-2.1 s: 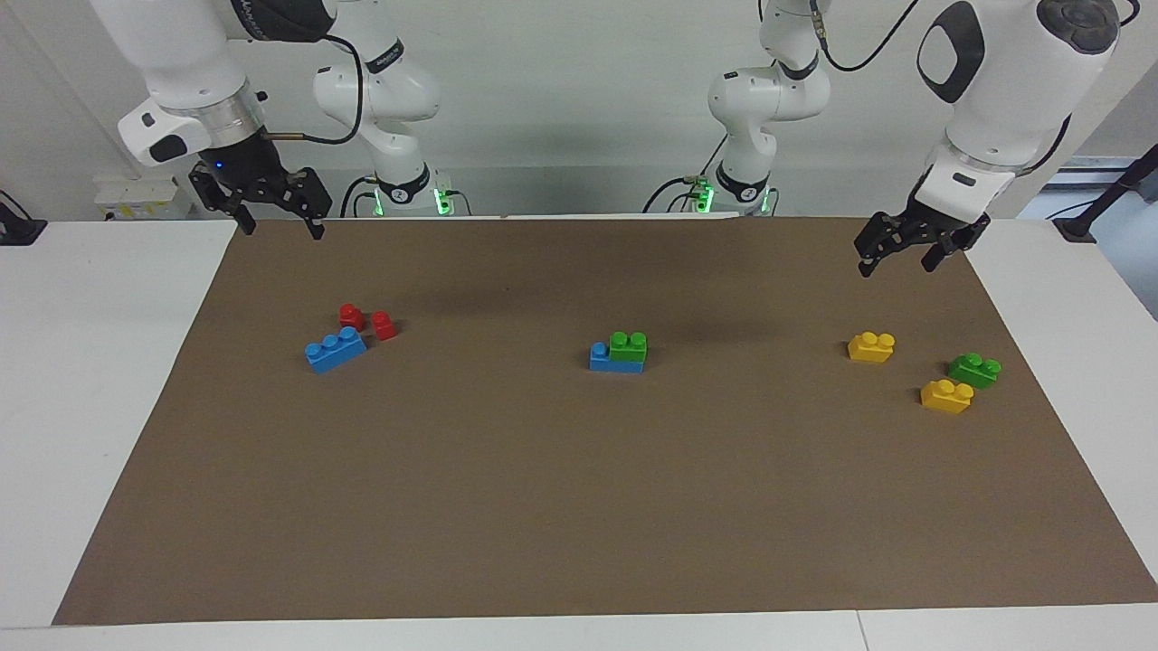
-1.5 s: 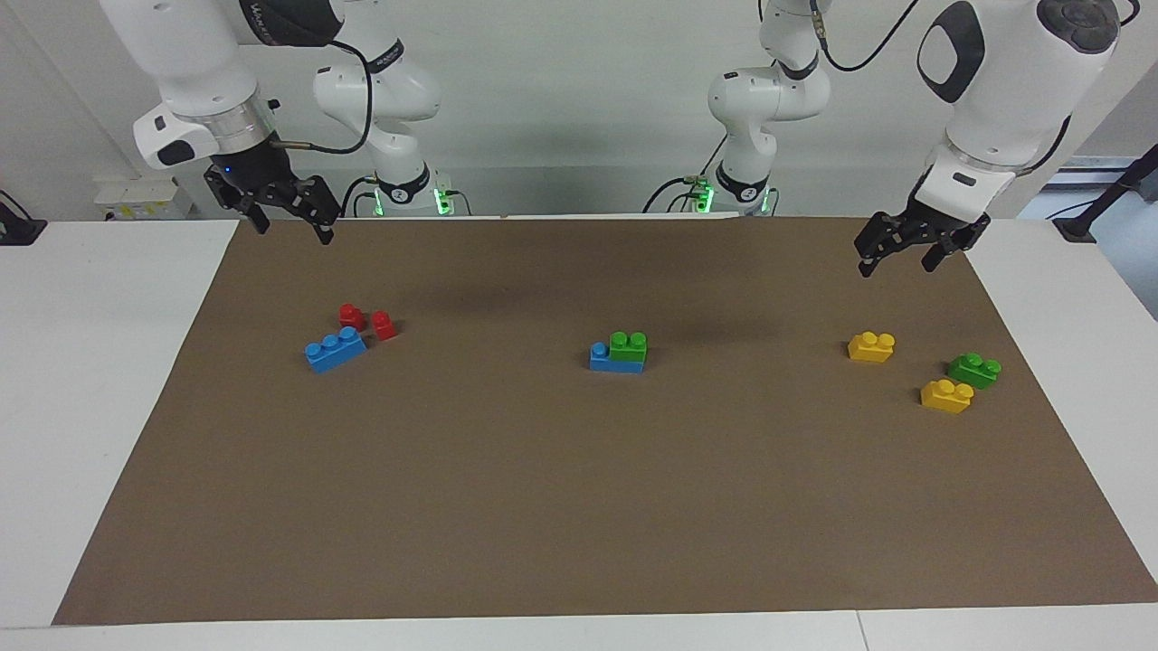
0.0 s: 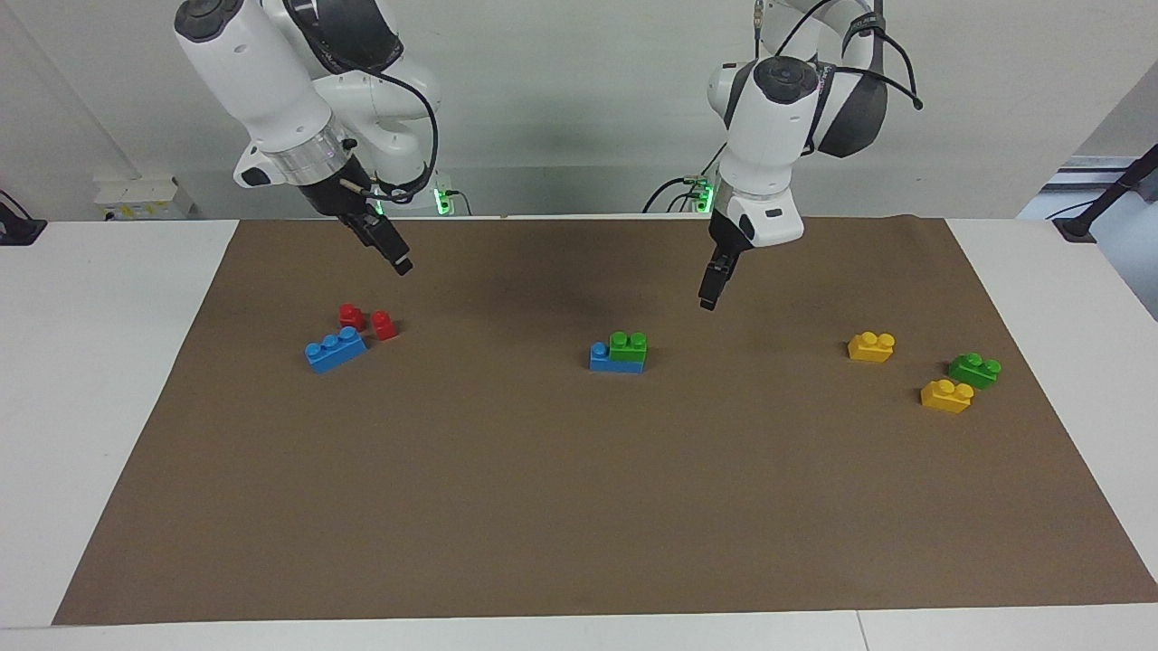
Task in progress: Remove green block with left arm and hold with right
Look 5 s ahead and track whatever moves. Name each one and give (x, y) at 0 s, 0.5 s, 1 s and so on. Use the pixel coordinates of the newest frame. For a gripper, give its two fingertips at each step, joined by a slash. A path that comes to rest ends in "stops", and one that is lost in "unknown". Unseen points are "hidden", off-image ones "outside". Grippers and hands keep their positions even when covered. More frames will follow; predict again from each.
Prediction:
robot's left gripper: (709, 307)/(727, 272) (712, 306)/(729, 271) (712, 307)/(729, 271) (721, 308)/(736, 272) (725, 310)/(739, 274) (730, 312)/(743, 276) (730, 312)/(743, 276) (729, 312)/(742, 276) (710, 308)/(706, 268) (671, 315)/(658, 277) (647, 330)/(632, 293)
robot's right gripper: (372, 243)/(405, 269) (377, 244)/(408, 271) (377, 244)/(408, 271) (393, 247)/(417, 277) (398, 248)/(420, 278) (398, 248)/(420, 278) (434, 253)/(445, 289) (511, 295)/(514, 339) (512, 293)/(515, 336) (530, 307)/(533, 348) (553, 318)/(558, 358)

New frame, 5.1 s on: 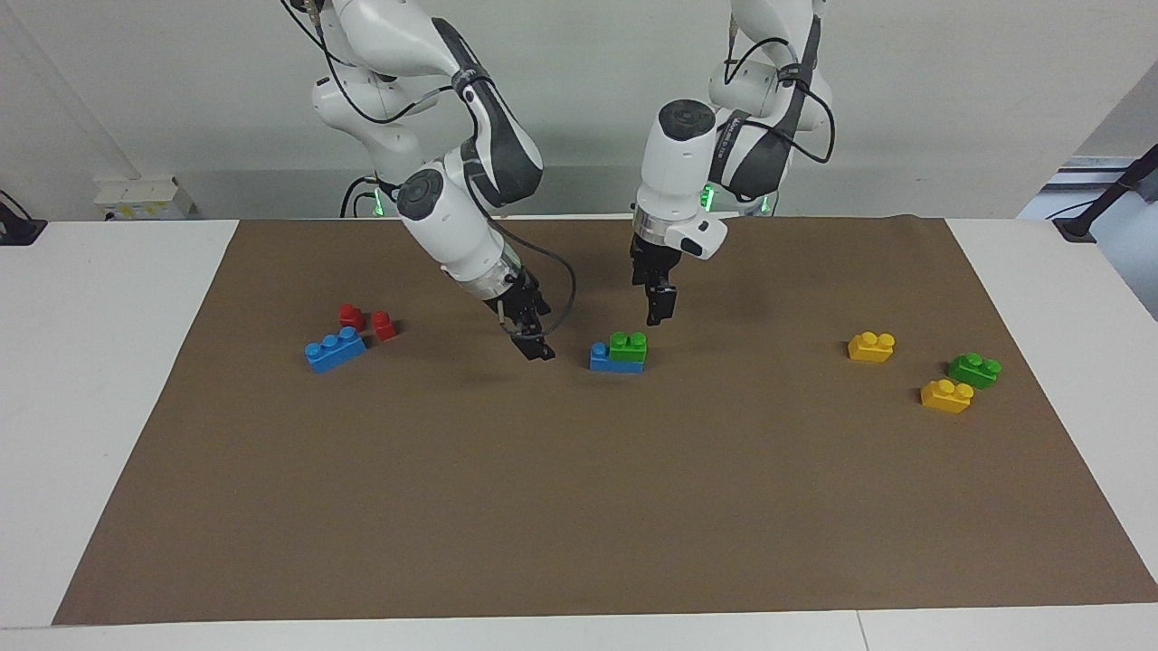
green block: (628, 345) (628, 345) (628, 345) (628, 346) (630, 349) (630, 349) (669, 342) (730, 331) (804, 337) (860, 383) (881, 426)
long blue block: (617, 360) (617, 360) (617, 360) (617, 361) (619, 363) (619, 363) (586, 369) (530, 377) (449, 379) (389, 376) (376, 374)
robot's left gripper: (643, 334)/(628, 297) (642, 338)/(626, 301) (642, 349)/(626, 313) (640, 358)/(624, 322) (639, 363)/(623, 327) (633, 358)/(628, 343) (652, 349)/(647, 334) (726, 333)/(722, 316) (825, 346)/(825, 329) (879, 400)/(879, 385) (890, 441)/(891, 426)
robot's right gripper: (559, 320)/(563, 360) (578, 330)/(582, 368) (590, 335)/(594, 372) (596, 352)/(597, 372) (598, 355)/(598, 369) (599, 356)/(599, 370) (604, 356)/(604, 370) (551, 373)/(552, 388) (414, 378)/(415, 393) (356, 374)/(356, 389) (355, 373)/(356, 388)

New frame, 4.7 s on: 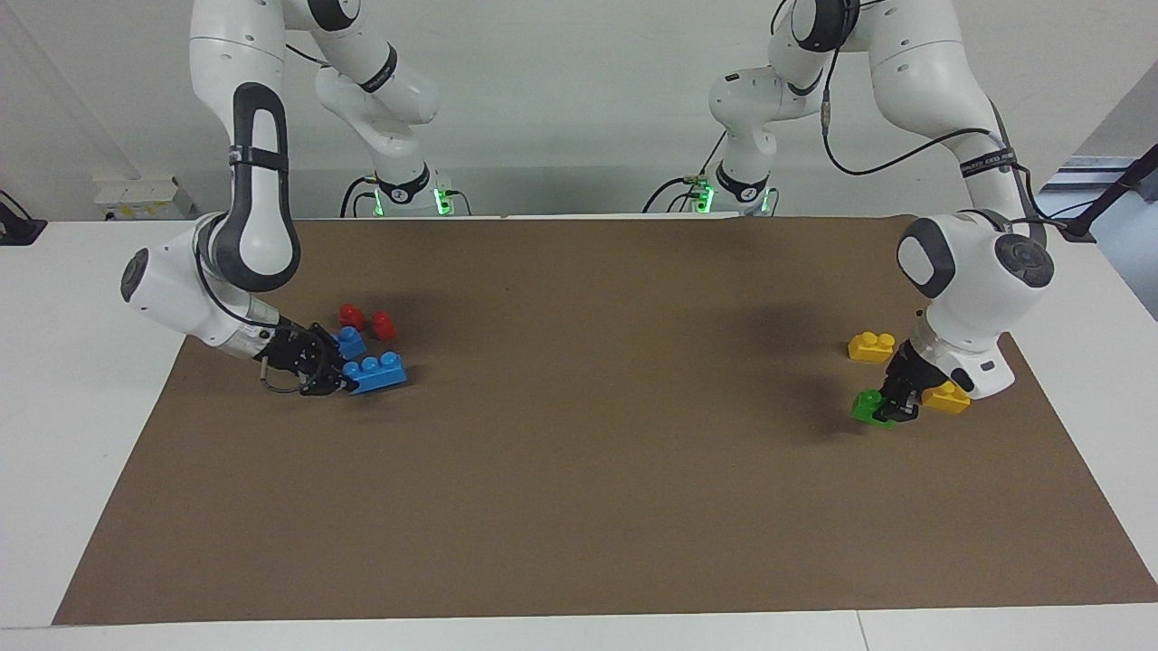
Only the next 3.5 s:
green block: (874, 409) (885, 436) stops
robot's left gripper: (882, 418)/(883, 402) (894, 444)/(895, 429) (887, 457)/(896, 420) (903, 434)/(927, 401) (901, 355)/(944, 331) (897, 278)/(950, 262) (891, 276)/(944, 261) (890, 256)/(944, 241)
robot's right gripper: (355, 373)/(356, 387) (356, 373)/(356, 391) (354, 364)/(355, 399) (340, 342)/(351, 380) (298, 263)/(342, 282) (260, 238)/(323, 242) stops

